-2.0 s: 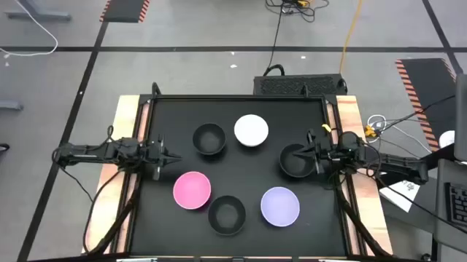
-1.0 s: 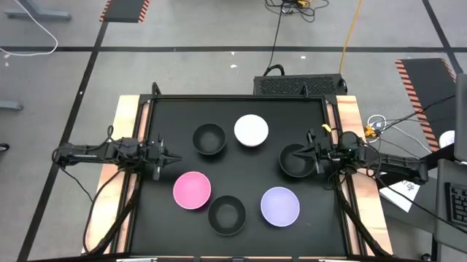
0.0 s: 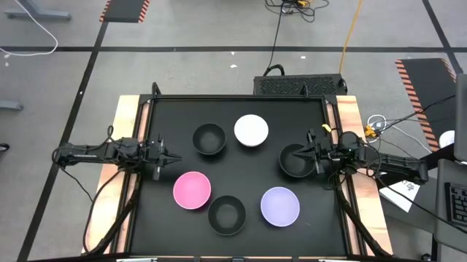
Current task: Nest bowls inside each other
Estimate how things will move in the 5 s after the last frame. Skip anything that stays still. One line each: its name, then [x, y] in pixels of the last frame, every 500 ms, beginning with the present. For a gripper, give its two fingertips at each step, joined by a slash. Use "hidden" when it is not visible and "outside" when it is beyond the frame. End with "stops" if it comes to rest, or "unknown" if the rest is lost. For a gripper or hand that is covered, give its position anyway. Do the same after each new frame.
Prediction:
left gripper: [182, 157]/[182, 159] [182, 157]/[182, 159] [182, 157]/[182, 159] [182, 157]/[182, 159] [182, 157]/[182, 159] [182, 156]/[182, 159] [181, 153]/[181, 156] [178, 148]/[178, 151] [169, 140]/[169, 142] [167, 121]/[171, 138] [168, 125]/[169, 142]
right gripper: [293, 152]/[293, 154] [293, 152]/[293, 154] [293, 152]/[293, 154] [293, 152]/[293, 154] [293, 152]/[293, 154] [293, 152]/[293, 154] [293, 152]/[293, 154] [297, 145]/[297, 148] [305, 132]/[305, 138] [304, 117]/[300, 130] [306, 115]/[301, 129]

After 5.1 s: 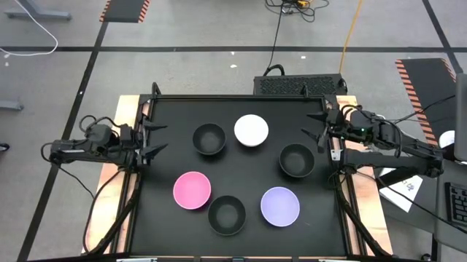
left gripper: [168, 127]/[168, 143] [163, 118]/[164, 135] [171, 119]/[173, 137] [171, 120]/[174, 137] stops
right gripper: [306, 115]/[301, 130] [317, 115]/[309, 127] [318, 124]/[307, 132] [315, 136]/[304, 141] [316, 145]/[304, 148] [317, 149]/[305, 153] [316, 151]/[304, 155] [314, 152]/[303, 156] [313, 152]/[303, 157] [311, 154]/[304, 158] [308, 156]/[305, 158]

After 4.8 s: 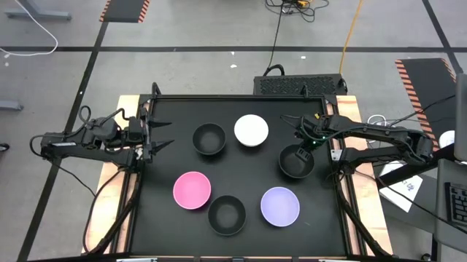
black bowl: [296, 162] [293, 162] [286, 159] [279, 153] [275, 140] [271, 124] [265, 119] [257, 122] [256, 122] [254, 125] [252, 130]
right gripper: [309, 156]/[305, 158] [307, 156]/[305, 157] [299, 154]/[297, 155] [293, 148]/[291, 150] [289, 136]/[287, 138] [286, 121]/[284, 122] [278, 115]/[276, 116] [267, 115]/[265, 116] [266, 115]/[264, 117] [263, 117]/[261, 119] [260, 122]/[258, 123]

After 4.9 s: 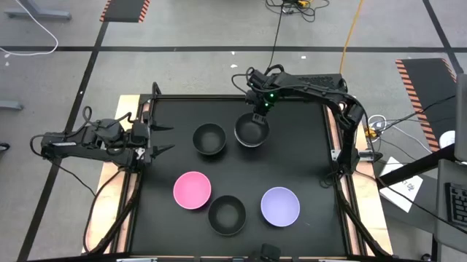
black bowl: [252, 130] [254, 134] [251, 142] [249, 147] [247, 151] [247, 153] [254, 155] [261, 154] [260, 156] stops
white bowl: [251, 131] [252, 135] [250, 144] [248, 149] [246, 153] [246, 155] [254, 157] [259, 156] [259, 158] stops
right gripper: [260, 121]/[258, 122] [261, 124]/[259, 126] [257, 132]/[255, 134] [255, 137]/[253, 139] [253, 142]/[251, 144] [255, 145]/[253, 147] [263, 147]/[260, 149] [269, 146]/[267, 148] stops

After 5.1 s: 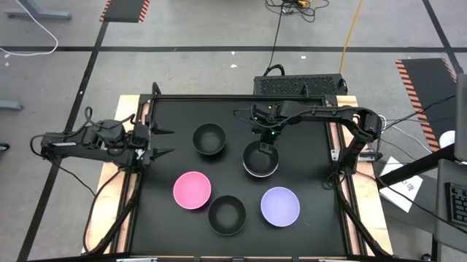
right gripper: [269, 150]/[266, 151] [267, 151]/[265, 152] [266, 152]/[264, 153] [266, 152]/[264, 154] [266, 153]/[263, 154] [266, 153]/[263, 154] [269, 151]/[260, 156] [268, 148]/[257, 153] [257, 131]/[253, 139] [265, 132]/[264, 140] [279, 137]/[279, 146]

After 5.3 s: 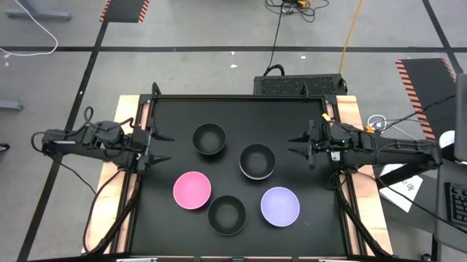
left gripper: [174, 140]/[171, 158] [174, 141]/[171, 159] [177, 142]/[174, 160] [179, 143]/[176, 161] [178, 135]/[178, 152] [186, 124]/[190, 141] [196, 124]/[200, 139] [206, 127]/[209, 140] [206, 132]/[207, 143] [200, 139]/[197, 151] [201, 141]/[195, 153]
right gripper: [287, 140]/[287, 149] [290, 144]/[290, 153] [292, 147]/[292, 156] [293, 149]/[293, 158] [293, 149]/[293, 158] [291, 150]/[291, 159] stops

